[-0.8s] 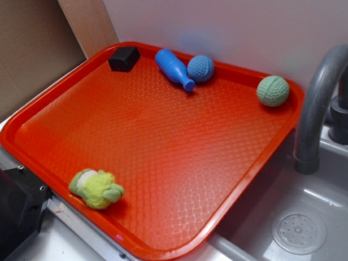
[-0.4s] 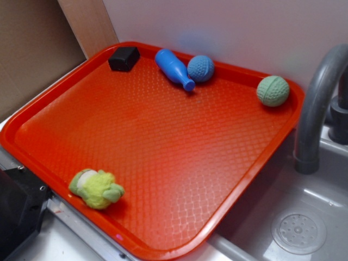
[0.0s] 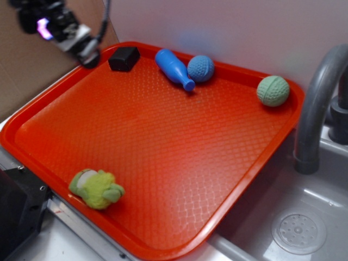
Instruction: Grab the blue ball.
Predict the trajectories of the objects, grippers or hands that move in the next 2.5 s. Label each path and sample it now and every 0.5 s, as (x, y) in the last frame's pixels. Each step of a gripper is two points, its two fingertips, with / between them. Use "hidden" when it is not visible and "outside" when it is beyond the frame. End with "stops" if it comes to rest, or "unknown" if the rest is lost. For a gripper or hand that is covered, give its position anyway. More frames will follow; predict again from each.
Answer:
blue dimpled ball: (201, 69) (201, 69) (201, 69) (195, 70) (186, 70) (173, 66)
blue plastic bottle: (173, 69) (173, 69) (173, 69) (169, 67) (158, 69) (138, 73)
black robot gripper: (92, 65)/(68, 50) (169, 67)/(144, 50) (222, 79)/(196, 59) (213, 88)/(187, 67) (198, 92)/(173, 72) (173, 90)/(150, 69)

